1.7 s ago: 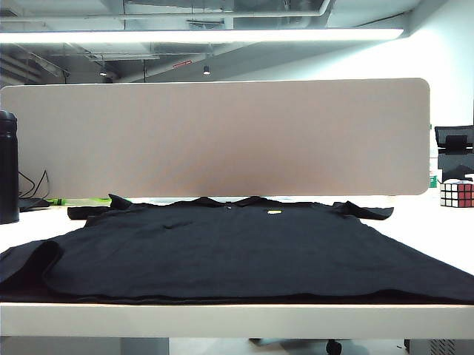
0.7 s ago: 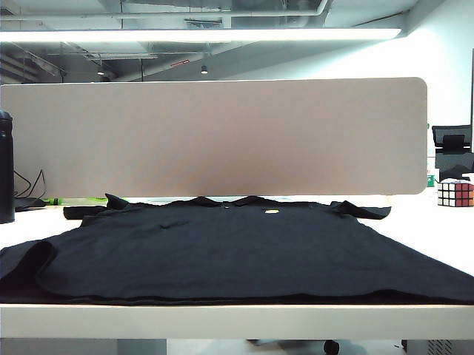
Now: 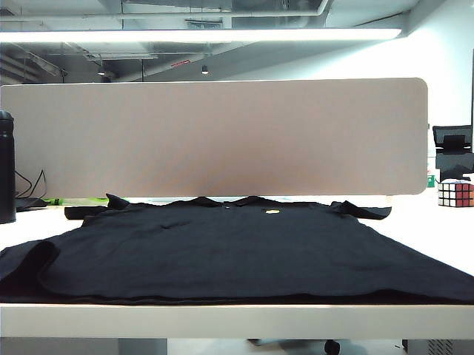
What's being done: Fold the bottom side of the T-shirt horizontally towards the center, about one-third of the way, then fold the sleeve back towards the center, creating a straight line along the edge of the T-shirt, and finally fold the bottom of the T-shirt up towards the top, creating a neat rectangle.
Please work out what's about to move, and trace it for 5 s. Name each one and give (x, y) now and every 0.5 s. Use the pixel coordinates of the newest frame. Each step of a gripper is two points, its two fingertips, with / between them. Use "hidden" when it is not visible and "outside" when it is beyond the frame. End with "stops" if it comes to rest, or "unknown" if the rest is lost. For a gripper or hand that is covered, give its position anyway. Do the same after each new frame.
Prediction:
robot's right gripper: outside (461, 163)/(471, 169) outside outside outside outside outside (451, 261)/outside (444, 261)/outside outside outside

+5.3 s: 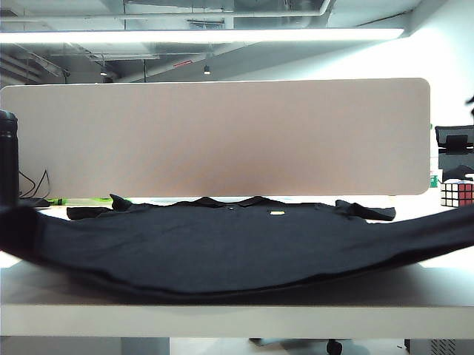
black polo T-shirt: (234, 243) (234, 227) (230, 229) (231, 180) (232, 204) (219, 215) (226, 227) (224, 233) stops
robot's left gripper: outside outside outside outside (18, 130)/(21, 127) (59, 163)/(61, 160) (85, 199)/(87, 197) (77, 199)/(92, 184) (54, 170)/(69, 158) (46, 207)/(66, 196) (43, 222)/(64, 214)
robot's right gripper: outside outside outside outside (417, 124)/(420, 127) (374, 153)/(376, 156) (375, 173)/(377, 175) (358, 142)/(389, 166) (401, 146)/(432, 167) (390, 199)/(419, 222) (390, 200)/(420, 222)

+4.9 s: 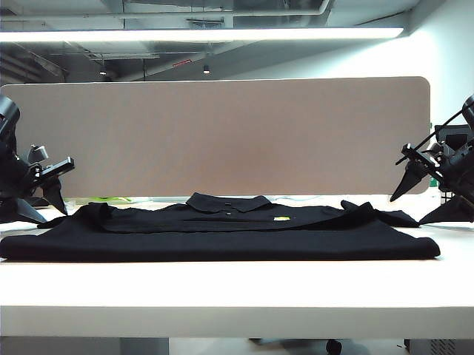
robot's left gripper: (47, 223)/(67, 213) (41, 215)/(62, 208) (68, 222)/(83, 216) (84, 196)/(86, 195) (170, 180)/(172, 179) (136, 230)/(138, 231) (124, 230)/(141, 232) (101, 171)/(120, 170) outside/(15, 210) outside outside
robot's right gripper: (391, 200)/(421, 223) (391, 201)/(421, 223) (361, 207)/(383, 223) (386, 212)/(388, 213) (295, 185)/(297, 186) (277, 210)/(280, 211) (244, 230)/(266, 236) (289, 173)/(316, 182) (387, 142)/(418, 165) (397, 163)/(433, 210) (406, 182)/(443, 232)

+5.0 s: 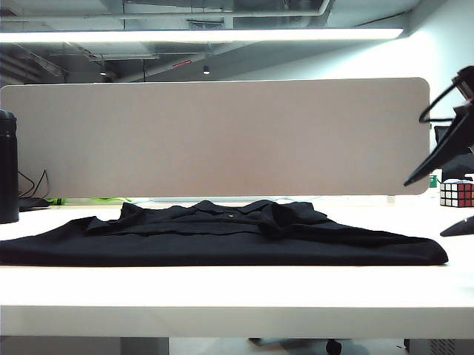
black polo T-shirt: (227, 239) (227, 239) (227, 239) (227, 239) (226, 239) (223, 238) (222, 221) (221, 181) (208, 188) (203, 197) (208, 206)
robot's left gripper: outside outside outside/(24, 244) outside/(27, 244) (23, 269)/(50, 244) (37, 263)/(41, 260) (13, 203)/(17, 199) outside outside/(3, 124) (75, 145)/(78, 142) (113, 169)/(115, 167)
robot's right gripper: (407, 184)/(443, 234) (411, 183)/(443, 234) (419, 193)/(455, 242) (434, 228)/outside (405, 233)/(438, 270) (414, 241)/(417, 244) (429, 161)/(432, 165) outside (442, 84)/(445, 88) (371, 119)/(373, 122) (360, 163)/(362, 165)

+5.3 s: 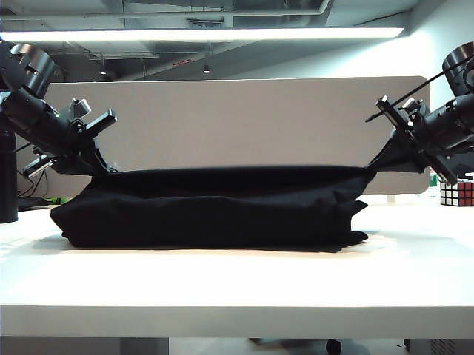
black polo T-shirt: (210, 209) (218, 217) (219, 224) stops
robot's left gripper: (106, 174)/(108, 173) (69, 187)/(97, 174) (69, 122)/(69, 122) (31, 71)/(34, 69) outside outside outside outside outside outside outside
robot's right gripper: (371, 166)/(373, 169) (369, 136)/(397, 164) (396, 93)/(398, 95) (438, 28)/(439, 29) (471, 45)/(473, 47) outside outside outside outside outside outside

